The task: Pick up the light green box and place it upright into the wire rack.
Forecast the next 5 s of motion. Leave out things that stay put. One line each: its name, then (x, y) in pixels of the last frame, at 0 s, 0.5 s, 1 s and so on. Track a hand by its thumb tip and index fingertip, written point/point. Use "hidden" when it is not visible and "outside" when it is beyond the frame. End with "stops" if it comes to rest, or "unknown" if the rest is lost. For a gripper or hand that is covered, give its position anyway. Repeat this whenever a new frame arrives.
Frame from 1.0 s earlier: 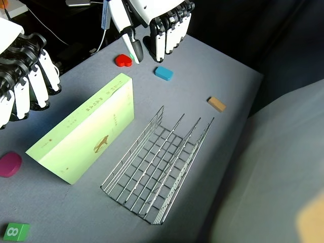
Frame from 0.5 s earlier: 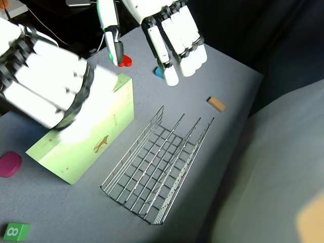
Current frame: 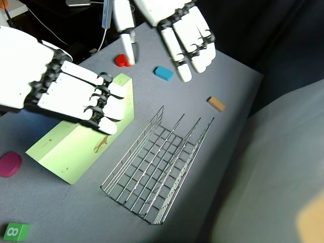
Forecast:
light green box: (86, 129) (86, 129) (86, 129) (86, 129) (86, 129) (86, 131) (77, 136) (82, 132) (102, 131) (123, 131) (136, 133)
left white robot hand: (70, 63)/(124, 93) (89, 71)/(143, 89) (86, 86)/(145, 101) (88, 96)/(144, 109) (89, 100)/(139, 113) (90, 103)/(120, 112) (82, 100)/(117, 113) (81, 82)/(129, 95) (104, 86)/(146, 95) (127, 90)/(164, 95) (141, 97)/(174, 99)
right white robot hand: (133, 64)/(187, 80) (153, 60)/(205, 73) (163, 55)/(212, 68) (167, 52)/(217, 63) (168, 51)/(218, 63) (168, 51)/(217, 63) (168, 51)/(217, 62) (168, 51)/(214, 63) (168, 50)/(214, 64) stops

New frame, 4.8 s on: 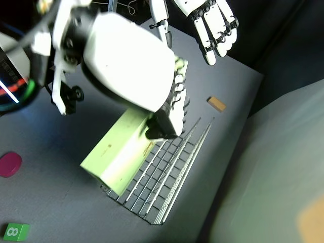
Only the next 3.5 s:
light green box: (135, 131) (138, 136) (139, 147) stops
left white robot hand: (141, 93)/(174, 95) (142, 104)/(173, 105) (143, 119)/(170, 122) (145, 121)/(171, 124) (141, 117)/(181, 125) (138, 111)/(193, 124) (124, 101)/(186, 117) (48, 114)/(79, 142)
right white robot hand: (169, 50)/(212, 64) (168, 51)/(212, 64) (168, 50)/(213, 64) (167, 51)/(213, 64) (162, 52)/(209, 66) (157, 53)/(204, 70) (146, 57)/(189, 74) (135, 59)/(159, 71)

